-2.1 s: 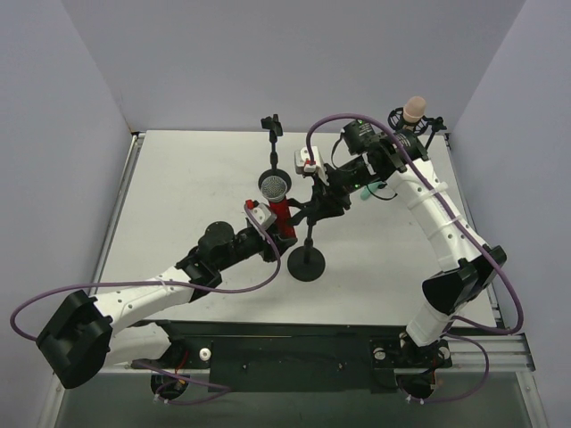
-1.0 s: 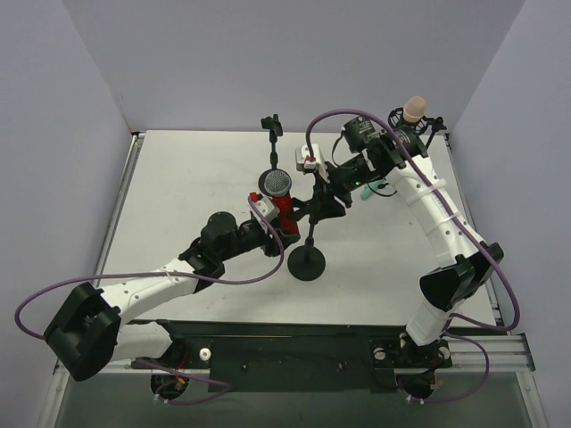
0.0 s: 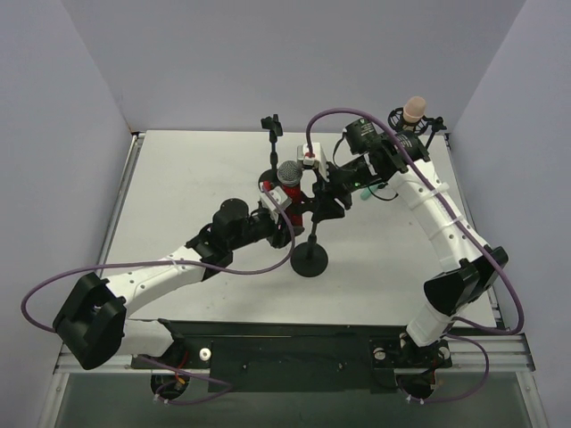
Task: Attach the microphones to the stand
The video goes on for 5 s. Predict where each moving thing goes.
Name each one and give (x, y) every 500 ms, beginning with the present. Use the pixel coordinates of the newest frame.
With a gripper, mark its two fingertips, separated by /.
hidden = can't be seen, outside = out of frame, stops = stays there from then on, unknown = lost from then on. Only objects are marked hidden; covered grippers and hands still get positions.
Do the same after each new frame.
red microphone: (293, 195) (291, 196) (295, 201) (292, 201) (288, 205) (291, 218) (301, 219) (301, 219) (301, 220) (302, 218) (316, 215)
black round-base microphone stand: (310, 243) (310, 243) (310, 245) (310, 245) (305, 253) (310, 249) (313, 246) (312, 246) (312, 246) (314, 245) (324, 242)
robot's left gripper: (296, 218)/(305, 229) (299, 222)/(308, 232) (297, 225)/(307, 237) (298, 227)/(308, 239) (289, 232)/(300, 244) (291, 233)/(305, 251) (288, 226)/(302, 246) (283, 235)/(296, 255) (259, 257)/(275, 274) (287, 258)/(301, 276) (303, 257)/(315, 273)
robot's right gripper: (312, 219)/(311, 209) (309, 221)/(310, 211) (309, 226)/(310, 216) (306, 224)/(308, 215) (305, 225)/(305, 215) (307, 235)/(309, 219) (314, 239)/(317, 216) (332, 250)/(329, 224) (334, 258)/(326, 230) (333, 247)/(333, 221) (339, 249)/(338, 223)

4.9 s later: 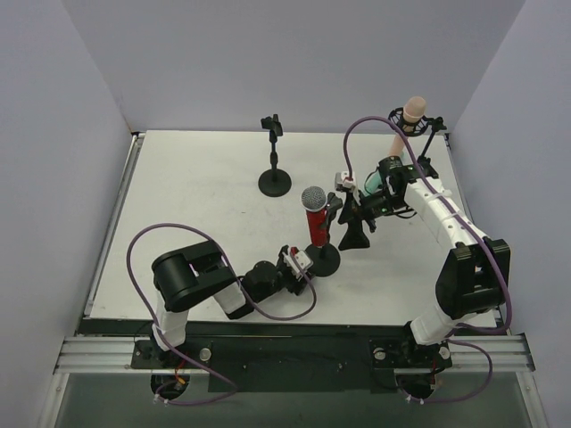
red microphone: (316, 215) (315, 214) (315, 215) (317, 214) (319, 213) (316, 210) (309, 195) (301, 149) (306, 117) (314, 131) (315, 134)
black round-base microphone stand: (324, 242) (324, 242) (324, 242) (324, 241) (323, 239) (321, 237) (317, 230) (315, 192) (322, 162) (323, 166) (323, 170)
robot's left gripper: (303, 257)/(315, 273) (295, 252)/(309, 270) (273, 234)/(292, 253) (257, 241)/(276, 259) (257, 245)/(276, 262) (258, 246)/(277, 263) (257, 246)/(276, 262) (252, 245)/(271, 261) (249, 244)/(269, 259) (248, 243)/(268, 258) (245, 241)/(264, 255)
robot's right gripper: (339, 248)/(338, 223) (343, 252)/(340, 226) (366, 229)/(382, 200) (340, 237)/(349, 207) (325, 215)/(335, 194) (319, 220)/(326, 204) (313, 212)/(314, 209) (311, 167)/(313, 165) (317, 137)/(320, 135) (319, 150)/(324, 147) (324, 155)/(337, 145)

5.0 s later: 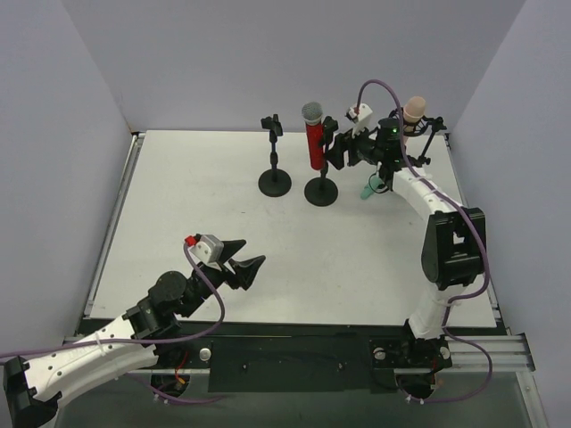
robot's left gripper: (245, 241)/(264, 255) (245, 241)/(264, 255) (237, 232)/(259, 240) (237, 235)/(259, 240) (234, 238)/(255, 244) stops
robot's right gripper: (324, 155)/(338, 145) (330, 168)/(346, 154) (345, 202)/(360, 184) (363, 227)/(385, 216) (366, 199)/(389, 198) (362, 186)/(382, 185) (364, 185)/(382, 184) (360, 185)/(379, 183) (360, 188)/(379, 185) (358, 186)/(377, 182) (364, 191)/(378, 187)

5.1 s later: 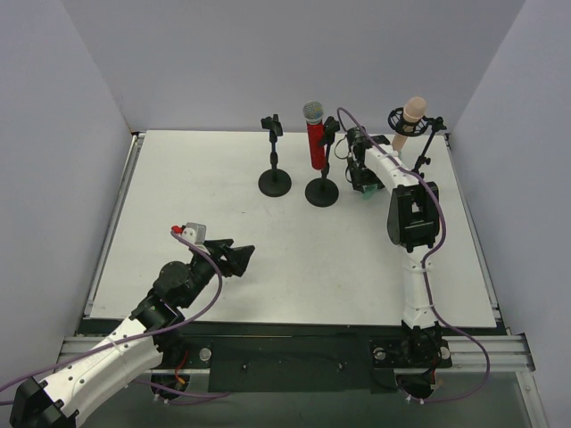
black round-base microphone stand: (274, 163) (274, 163) (274, 163) (274, 163) (274, 163) (274, 163) (274, 163) (274, 163) (274, 165) (273, 183) (270, 221)
mint green microphone: (381, 173) (379, 173) (377, 175) (375, 189) (374, 221) (371, 227) stops
robot's left gripper: (231, 240)/(252, 245) (231, 239)/(252, 245) (231, 239)/(252, 244) (230, 238)/(251, 245) (229, 239)/(250, 245) (235, 230)/(258, 237) (237, 176)/(256, 175) (258, 155)/(272, 161) (276, 144)/(281, 148) (268, 161)/(269, 161) (269, 205)/(271, 206)
robot's right gripper: (365, 191)/(378, 188) (367, 194)/(376, 192) (370, 199)/(377, 197) (374, 215)/(380, 214) (382, 250)/(388, 248) (383, 246)/(397, 241) (377, 238)/(399, 225) (371, 245)/(393, 229) stops

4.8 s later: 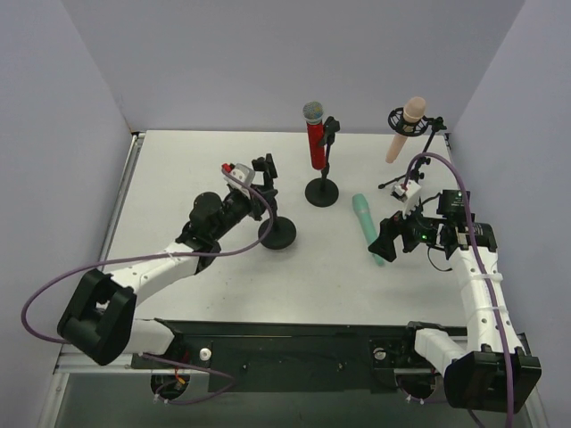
black round-base microphone stand: (273, 210) (265, 243) (269, 243) (270, 243) (270, 243) (271, 243) (270, 242) (271, 245) (272, 248) stops
robot's left gripper: (273, 187)/(274, 188) (266, 222)/(268, 223) (245, 220)/(264, 227) (231, 223)/(253, 235) (238, 200)/(251, 215) (257, 211)/(262, 222) (254, 204)/(261, 216) (263, 216)/(263, 216) (256, 219)/(256, 219) (239, 216)/(259, 233) (236, 207)/(248, 232)
robot's right gripper: (369, 247)/(389, 229) (369, 251)/(387, 233) (369, 256)/(386, 237) (370, 259)/(387, 240) (371, 263)/(385, 243) (371, 267)/(384, 245) (371, 268)/(383, 246) (371, 268)/(383, 246) (371, 268)/(383, 246) (371, 268)/(383, 247) (361, 286)/(361, 257)

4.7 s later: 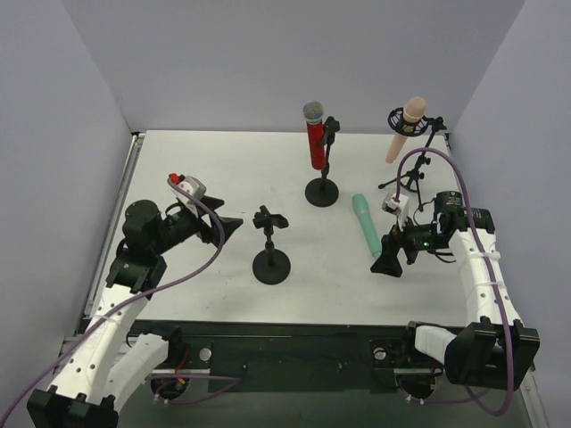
robot's left gripper: (224, 202)/(243, 220) (230, 215)/(244, 243) (247, 199)/(254, 230) (270, 196)/(268, 227) (270, 221)/(268, 237) (265, 220)/(270, 234) (252, 218)/(262, 229) (246, 215)/(263, 236) (229, 215)/(251, 238) stops
robot's right gripper: (371, 269)/(383, 247) (342, 290)/(334, 258) (299, 256)/(303, 227) (310, 248)/(316, 223) (311, 251)/(317, 225) (314, 251)/(319, 226) (342, 236)/(358, 214) (368, 241)/(396, 228) (367, 244)/(388, 238) (373, 245)/(381, 244) (387, 260)/(393, 255)

